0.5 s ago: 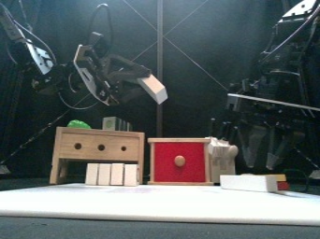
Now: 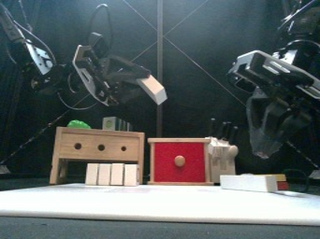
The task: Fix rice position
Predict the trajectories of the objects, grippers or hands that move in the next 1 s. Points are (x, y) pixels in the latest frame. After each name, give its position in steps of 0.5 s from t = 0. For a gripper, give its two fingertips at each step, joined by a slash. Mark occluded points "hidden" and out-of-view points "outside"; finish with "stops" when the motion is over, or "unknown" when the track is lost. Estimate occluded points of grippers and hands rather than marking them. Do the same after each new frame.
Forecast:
white rectangular box: (249, 183) (246, 183) (229, 182)
right gripper: (258, 156)/(266, 158) (277, 190)/(283, 193) (234, 180)/(238, 181)

